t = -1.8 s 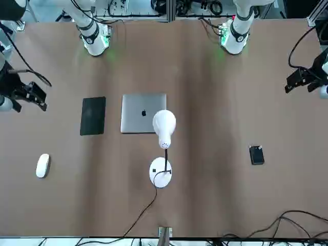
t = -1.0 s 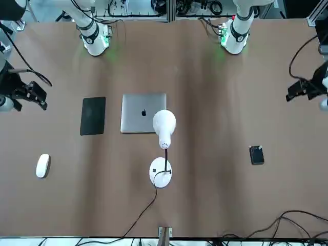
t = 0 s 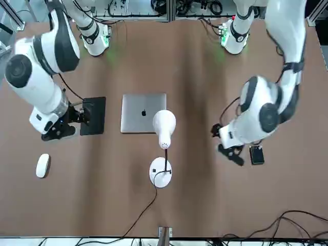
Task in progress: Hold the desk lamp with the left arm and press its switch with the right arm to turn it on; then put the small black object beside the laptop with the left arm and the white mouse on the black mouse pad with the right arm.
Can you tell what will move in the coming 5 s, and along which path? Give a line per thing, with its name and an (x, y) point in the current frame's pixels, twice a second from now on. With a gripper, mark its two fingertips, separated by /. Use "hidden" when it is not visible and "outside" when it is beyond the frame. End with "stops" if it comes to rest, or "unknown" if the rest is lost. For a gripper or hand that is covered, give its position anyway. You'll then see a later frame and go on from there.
left gripper: (87, 122)/(73, 132) (115, 132)/(104, 139) (140, 145)/(132, 152) (151, 156)/(143, 161) (156, 165)/(149, 169) (155, 168)/(149, 171) (155, 169)/(149, 171) (155, 169)/(149, 171) (156, 169)/(149, 171) (155, 170)/(148, 172) (153, 172)/(145, 175)
right gripper: (213, 136)/(225, 153) (187, 149)/(196, 163) (174, 155)/(182, 175) (167, 160)/(175, 179) (162, 164)/(169, 181) (162, 168)/(167, 179) (164, 171)/(166, 177) (164, 171)/(166, 177) (164, 171)/(166, 177) (163, 170)/(166, 178) (161, 167)/(168, 180)

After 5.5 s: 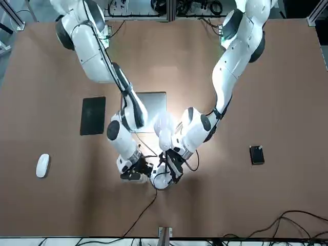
left gripper: (151, 174)/(142, 177) (124, 175)/(111, 185) (96, 177)/(80, 192) (65, 166)/(45, 179) (47, 156)/(27, 166) (51, 156)/(33, 164) (50, 162)/(33, 170) (49, 163)/(33, 171) (49, 163)/(34, 170) stops
right gripper: (159, 165)/(169, 182) (174, 155)/(185, 172) (190, 146)/(200, 162) (214, 145)/(228, 159) (238, 147)/(254, 159) (251, 150)/(269, 162) (253, 153)/(267, 166) (253, 154)/(268, 165) (253, 154)/(266, 163) (253, 154)/(264, 161) (251, 153)/(262, 160)

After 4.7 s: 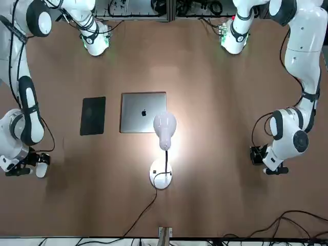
white computer mouse: (43, 166) (43, 166) (44, 166) (56, 155) (78, 123) (90, 114) stops
small black rectangular device: (257, 155) (256, 155) (221, 136) (194, 120) hidden hidden hidden hidden (186, 115) stops
left gripper: (49, 163)/(35, 170) (49, 163)/(36, 169) (50, 163)/(37, 169) (61, 152)/(48, 159) (83, 119)/(71, 125) (95, 110)/(84, 115) (86, 111)/(73, 115) (72, 112)/(56, 117) (58, 114)/(39, 118) (36, 113)/(13, 116) (26, 114)/(0, 116)
right gripper: (253, 154)/(263, 160) (251, 153)/(262, 159) (216, 135)/(227, 141) (188, 119)/(199, 124) (181, 115)/(193, 119) (179, 114)/(192, 117) (186, 114)/(198, 119) (194, 115)/(205, 122) (202, 116)/(213, 125) (241, 111)/(259, 115) (273, 97)/(297, 97)

